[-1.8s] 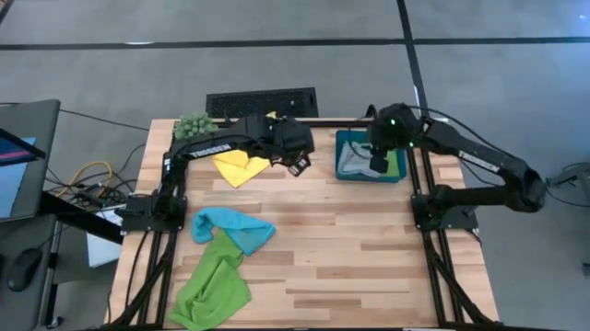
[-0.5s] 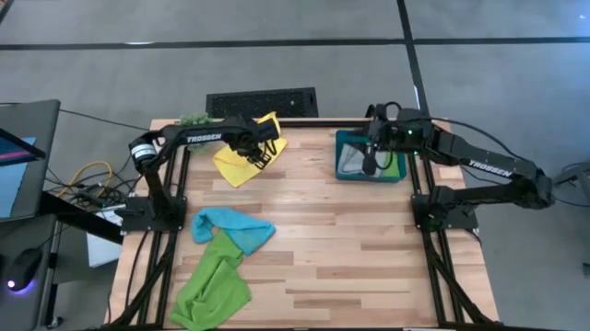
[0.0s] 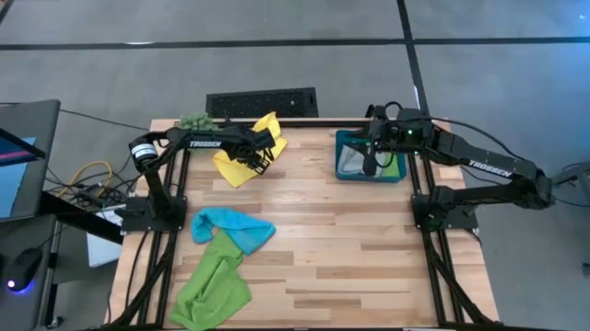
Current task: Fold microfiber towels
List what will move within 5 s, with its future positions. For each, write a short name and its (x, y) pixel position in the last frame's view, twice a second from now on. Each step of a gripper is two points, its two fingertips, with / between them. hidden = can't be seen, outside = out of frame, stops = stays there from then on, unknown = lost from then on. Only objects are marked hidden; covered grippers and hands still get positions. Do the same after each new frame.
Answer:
robot's left gripper: (243, 155)/(251, 160) (241, 154)/(249, 159) (243, 155)/(243, 155) (243, 155)/(243, 155) (242, 154)/(243, 155) (241, 151)/(247, 156) (236, 149)/(243, 154) (242, 155)/(242, 155) (244, 155)/(244, 155) (244, 132)/(244, 132) (251, 130)/(251, 130)
robot's right gripper: (343, 142)/(345, 134) (343, 142)/(345, 134) (342, 142)/(344, 134) (342, 142)/(344, 134) (342, 142)/(344, 134) (342, 142)/(344, 134) (342, 142)/(344, 134) (342, 142)/(344, 134) (342, 142)/(344, 134) (342, 142)/(344, 134) (328, 142)/(330, 133)

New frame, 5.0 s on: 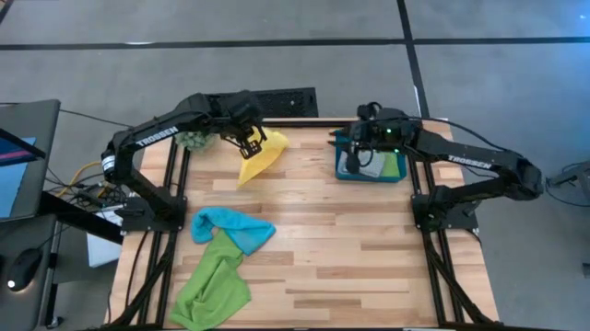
yellow microfiber towel: (260, 152) (263, 169) (265, 183) (265, 184) (266, 185) (267, 174) (264, 156) (258, 148) stops
robot's left gripper: (251, 130)/(251, 130) (261, 157)/(261, 157) (241, 181)/(241, 181) (245, 173)/(245, 173) (247, 165)/(247, 165) (252, 146)/(252, 146) (248, 118)/(248, 118) (246, 112)/(246, 112) (245, 112)/(245, 112) (243, 114)/(243, 114) (238, 118)/(238, 118)
robot's right gripper: (328, 142)/(330, 133) (304, 151)/(304, 139) (288, 164)/(287, 155) (279, 169)/(277, 160) (272, 172)/(269, 163) (272, 169)/(270, 161) (274, 158)/(273, 149) (263, 162)/(263, 154) (259, 165)/(259, 158) (259, 164)/(259, 163) (267, 160)/(267, 160)

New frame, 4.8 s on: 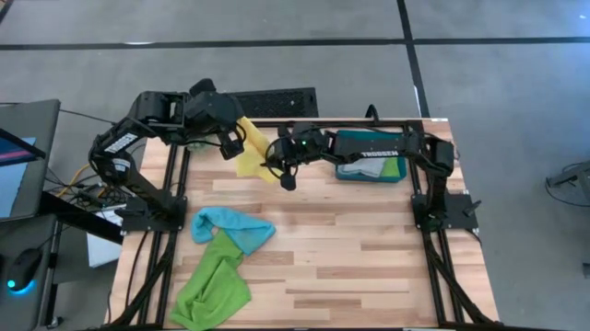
yellow microfiber towel: (255, 152) (266, 151) (277, 150) (292, 162) (307, 177) (322, 178) (338, 180) (349, 181) (342, 177) (339, 175) (341, 170)
robot's left gripper: (240, 116)/(240, 116) (240, 120)/(240, 120) (242, 126)/(242, 126) (248, 139)/(248, 139) (256, 159)/(256, 159) (251, 164)/(251, 164) (268, 165)/(268, 166) (303, 158)/(303, 168) (340, 163)/(338, 172) (347, 160)/(347, 169) (348, 154)/(349, 163)
robot's right gripper: (261, 164)/(261, 164) (286, 153)/(286, 153) (313, 137)/(313, 137) (338, 133)/(338, 132) (354, 154)/(354, 154) (367, 162)/(367, 162) (365, 161)/(365, 160) (362, 150)/(362, 150) (352, 149)/(352, 148) (347, 142)/(347, 142) (345, 137)/(345, 136)

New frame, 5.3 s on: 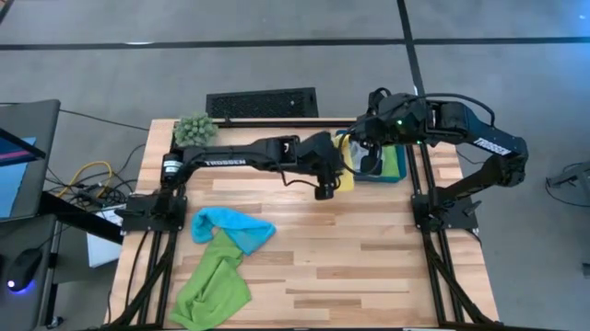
yellow microfiber towel: (342, 167) (345, 167) (345, 167) (336, 172) (329, 169) (308, 153) (300, 143) (295, 163) (293, 185) (298, 202) (308, 217)
robot's left gripper: (342, 165)/(343, 173) (334, 180)/(333, 187) (334, 184)/(334, 185) (320, 186)/(320, 186) (297, 158)/(297, 158) (275, 131)/(275, 131) (261, 125)/(261, 125) (262, 147)/(262, 147) (262, 174)/(262, 174) (262, 195)/(262, 195) (272, 217)/(272, 217)
robot's right gripper: (345, 137)/(345, 136) (345, 137)/(345, 136) (345, 137)/(345, 136) (349, 140)/(350, 140) (350, 137)/(350, 137) (330, 115)/(330, 114) (340, 118)/(340, 118) (333, 147)/(333, 147) (334, 169)/(334, 168) (334, 186)/(334, 186) (351, 206)/(351, 206)

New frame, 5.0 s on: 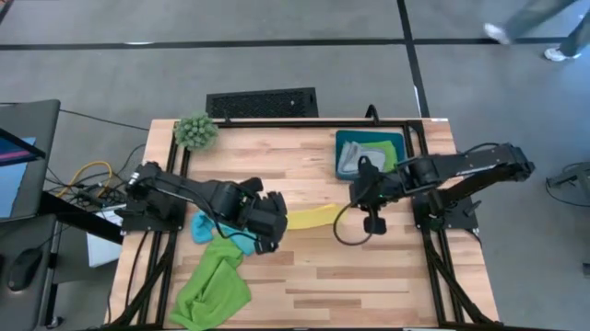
yellow microfiber towel: (308, 217) (313, 223) (314, 203) (306, 178) (311, 205) (310, 234) (313, 253) (314, 259) (315, 256) stops
robot's left gripper: (272, 217)/(272, 217) (272, 240)/(272, 240) (271, 214)/(271, 214) (267, 166)/(267, 166) (276, 215)/(276, 215) (285, 259)/(285, 259) (282, 281)/(282, 281) (284, 291)/(284, 291) (285, 264)/(285, 264) (281, 254)/(281, 254) (275, 253)/(275, 253)
robot's right gripper: (351, 206)/(351, 206) (356, 221)/(356, 221) (349, 188)/(349, 188) (348, 151)/(348, 151) (342, 194)/(342, 193) (352, 232)/(352, 232) (352, 259)/(352, 259) (352, 276)/(352, 276) (358, 249)/(358, 249) (357, 235)/(357, 235) (350, 232)/(350, 232)

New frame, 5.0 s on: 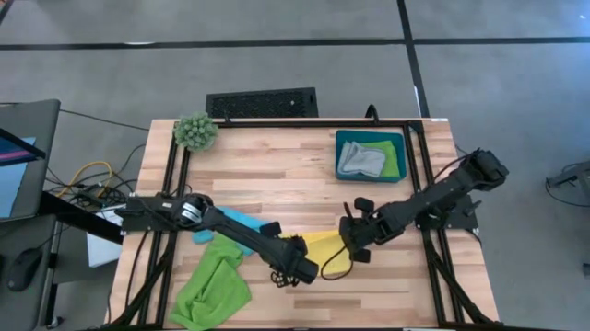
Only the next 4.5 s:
robot's left gripper: (275, 253)/(275, 253) (273, 248)/(273, 248) (273, 245)/(273, 248) (273, 243)/(275, 250) (278, 236)/(280, 242) (275, 242)/(278, 248) (274, 244)/(277, 250) (274, 244)/(277, 251) (274, 245)/(276, 251) (272, 249)/(275, 255)
robot's right gripper: (350, 232)/(350, 232) (347, 230)/(347, 228) (348, 234)/(348, 228) (354, 237)/(354, 224) (363, 267)/(357, 254) (354, 274)/(348, 262) (347, 271)/(343, 260) (348, 267)/(343, 256) (348, 258)/(348, 257) (346, 248)/(346, 247)

